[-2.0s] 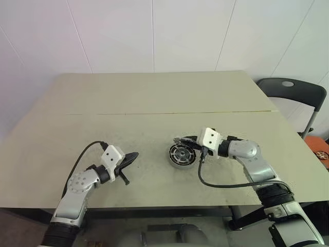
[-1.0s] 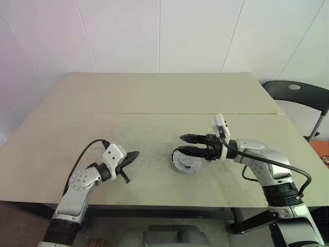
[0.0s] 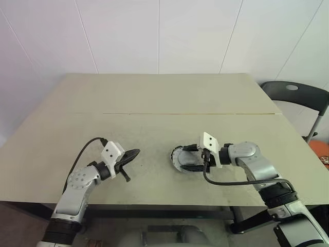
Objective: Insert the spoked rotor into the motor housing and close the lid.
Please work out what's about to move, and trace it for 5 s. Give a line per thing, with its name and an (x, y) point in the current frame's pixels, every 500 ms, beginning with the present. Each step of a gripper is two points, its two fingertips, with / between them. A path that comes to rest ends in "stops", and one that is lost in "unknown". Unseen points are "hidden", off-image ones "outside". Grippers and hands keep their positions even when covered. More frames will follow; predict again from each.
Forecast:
round silver lid: (186, 159) (185, 156) (184, 154) (184, 153) (184, 153) (185, 153) (184, 153) (183, 153) (185, 153) stops
right gripper: (182, 149)/(180, 166) (181, 146)/(178, 163) (181, 144)/(177, 159) (181, 143)/(177, 158) (181, 143)/(177, 158) (182, 144)/(178, 158) (181, 143)/(177, 158) (180, 143)/(176, 158) (181, 144)/(178, 159) stops

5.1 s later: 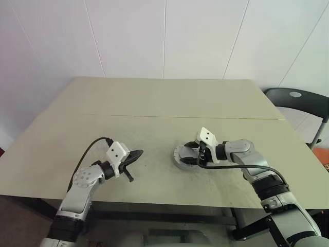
round silver lid: (187, 155) (185, 155) (182, 155) (181, 155) (182, 156) (182, 156) (175, 156) (168, 156) (164, 153) (162, 146) (165, 135)
round metal motor housing: (187, 158) (185, 158) (182, 158) (181, 158) (182, 159) (182, 159) (175, 159) (168, 159) (164, 156) (162, 149) (165, 138)
left gripper: (143, 150)/(142, 152) (172, 144)/(171, 145) (185, 148)/(184, 150) (186, 150)/(184, 152) (184, 151)/(182, 153) (182, 151)/(180, 153) (177, 148)/(175, 150) (173, 145)/(172, 147) (165, 139)/(163, 142) (147, 127)/(145, 131) (143, 125)/(142, 129)
right gripper: (184, 145)/(180, 160) (183, 146)/(179, 160) (180, 145)/(176, 160) (182, 147)/(179, 158) (185, 149)/(183, 155) (188, 151)/(187, 153) (182, 151)/(183, 153) (177, 152)/(177, 154) (173, 148)/(174, 151) (169, 140)/(171, 145) (173, 130)/(173, 137)

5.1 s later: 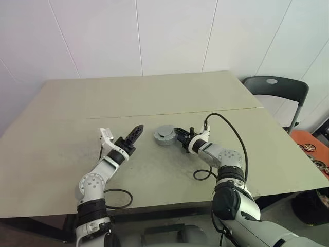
round silver lid: (166, 133) (162, 127) (156, 130) (151, 131) (131, 125) (113, 130) (95, 136) (77, 143) (72, 145) (77, 143) (81, 141)
round metal motor housing: (166, 136) (162, 130) (156, 133) (151, 133) (132, 128) (113, 132) (95, 138) (77, 145) (72, 147) (77, 146) (82, 144)
left gripper: (143, 125)/(142, 129) (155, 129)/(154, 134) (160, 126)/(158, 131) (156, 123)/(155, 129) (134, 117)/(134, 123) (114, 123)/(115, 129) (98, 127)/(99, 133) (81, 132)/(84, 138) (74, 137)/(77, 143) (75, 136)/(78, 141) (77, 135)/(79, 140)
right gripper: (174, 129)/(174, 135) (171, 125)/(172, 132) (165, 125)/(166, 133) (160, 126)/(161, 134) (160, 121)/(162, 129) (158, 120)/(159, 128) (158, 121)/(160, 129) (157, 123)/(159, 130) (156, 125)/(159, 132) (155, 127)/(158, 134) (154, 129)/(157, 135)

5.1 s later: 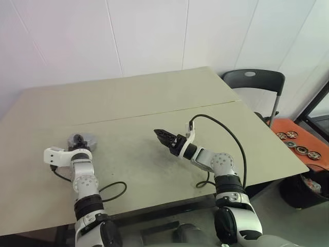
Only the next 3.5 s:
round silver lid: (82, 141) (95, 136) (106, 133) (107, 133) (107, 133) (106, 133) (108, 133) (109, 132)
round metal motor housing: (83, 144) (96, 139) (107, 136) (108, 136) (107, 136) (107, 136) (108, 135) (110, 135)
left gripper: (77, 135)/(80, 139) (91, 128)/(93, 133) (103, 122)/(103, 129) (104, 127)/(109, 134) (105, 135)/(116, 142) (106, 142)/(123, 151) (110, 143)/(129, 153) (113, 136)/(132, 146)
right gripper: (154, 130)/(157, 136) (153, 131)/(156, 136) (153, 132)/(156, 137) (158, 130)/(158, 137) (166, 128)/(161, 138) (174, 126)/(164, 139) (174, 127)/(164, 143) (172, 128)/(162, 144)

